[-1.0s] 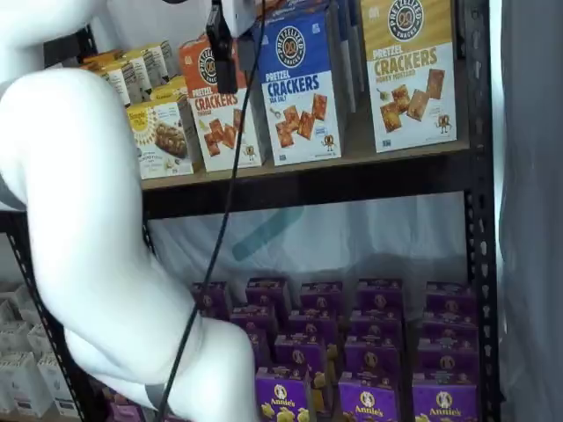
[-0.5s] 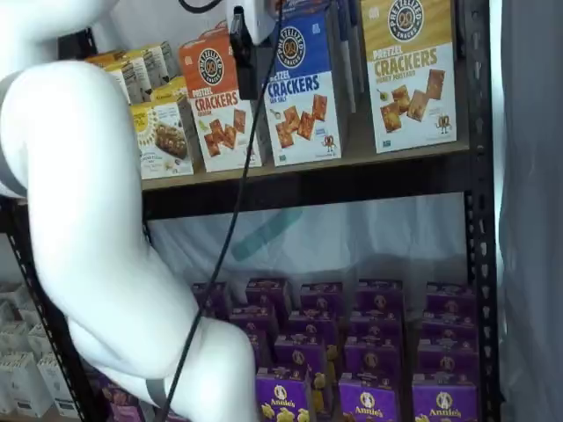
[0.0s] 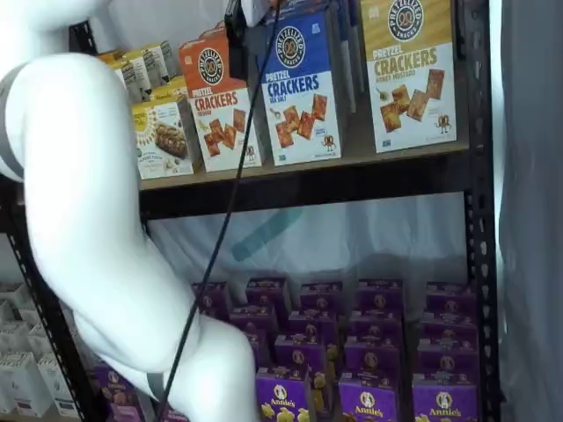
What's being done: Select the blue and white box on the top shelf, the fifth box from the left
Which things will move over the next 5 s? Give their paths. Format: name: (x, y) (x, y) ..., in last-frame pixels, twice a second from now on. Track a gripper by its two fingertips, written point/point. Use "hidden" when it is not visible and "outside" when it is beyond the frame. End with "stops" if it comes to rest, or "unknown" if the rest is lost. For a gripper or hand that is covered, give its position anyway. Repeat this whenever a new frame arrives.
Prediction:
robot gripper: (238, 77)/(256, 55) (231, 52)/(250, 31) (241, 37)/(258, 17) (253, 34)/(269, 16) (261, 37)/(276, 20) (268, 43)/(281, 27) (274, 49)/(286, 34) (277, 54)/(288, 41) (279, 57)/(289, 45) stops

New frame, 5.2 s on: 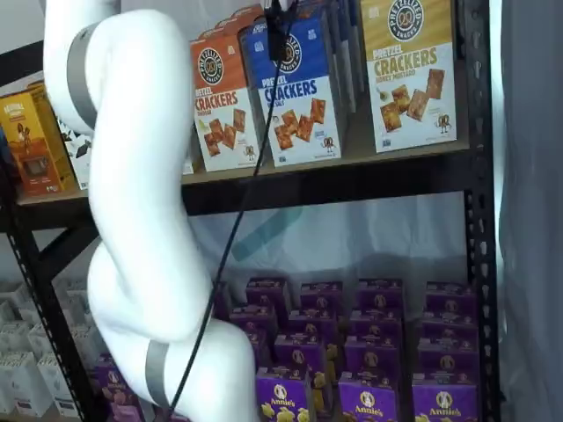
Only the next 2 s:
blue and white pretzel crackers box: (297, 94) (294, 91) (291, 88) (281, 96) (274, 114)
robot gripper: (278, 60)/(288, 48) (274, 58)/(285, 46) (271, 55)/(281, 44) (259, 60)/(270, 48) (248, 79)/(260, 66)

